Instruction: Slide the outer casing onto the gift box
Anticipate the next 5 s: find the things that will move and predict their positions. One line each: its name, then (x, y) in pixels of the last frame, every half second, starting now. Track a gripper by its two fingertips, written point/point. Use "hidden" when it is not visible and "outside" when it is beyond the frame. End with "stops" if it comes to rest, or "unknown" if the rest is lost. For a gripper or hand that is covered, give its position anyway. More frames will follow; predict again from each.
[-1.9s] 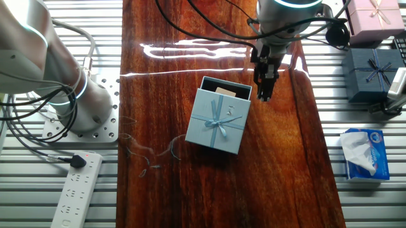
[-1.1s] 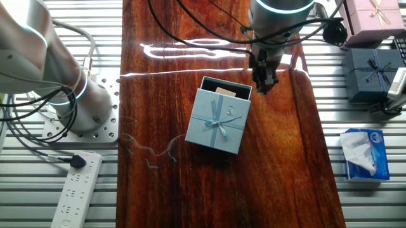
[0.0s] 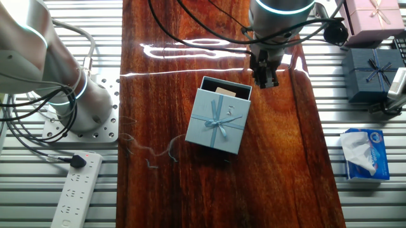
gripper: (259, 82)/(259, 83) (259, 82)/(259, 83) (259, 82)/(259, 83) (259, 82)/(259, 83) (240, 107)/(240, 107) (230, 123)/(230, 123) stops

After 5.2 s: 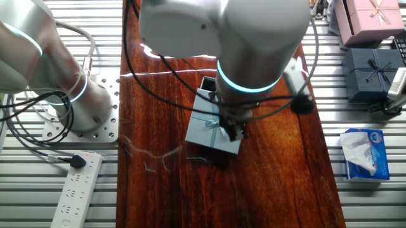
gripper: (227, 130)/(227, 130) (222, 144)/(222, 144) (221, 149)/(221, 149) (221, 152)/(221, 152) (221, 153)/(221, 153) (220, 155)/(220, 155) (218, 157)/(218, 157) (216, 156)/(216, 156) (214, 155)/(214, 155) stops

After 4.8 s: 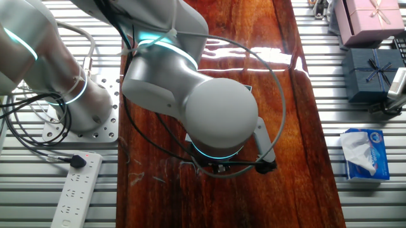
light blue gift box lid with bow: (218, 121) (218, 120) (218, 120) (219, 117) (219, 115) (220, 113) (220, 111) (221, 109) (221, 107) stops
gripper: (215, 154)/(215, 154) (216, 153)/(216, 153) (216, 151)/(216, 151) (217, 149)/(217, 149) (217, 146)/(217, 146) (218, 145)/(218, 145) (220, 142)/(220, 142) (220, 140)/(220, 140) (222, 138)/(222, 138) (223, 136)/(223, 136) (223, 133)/(223, 133)

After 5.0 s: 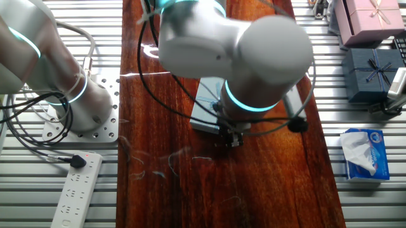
gripper: (223, 133)/(223, 133) (226, 127)/(226, 127) (234, 115)/(234, 115) (237, 111)/(237, 111) (237, 111)/(237, 111) (237, 111)/(237, 111) (236, 110)/(236, 110) (227, 94)/(227, 94) (227, 84)/(227, 84) (229, 81)/(229, 81) (229, 84)/(229, 84)

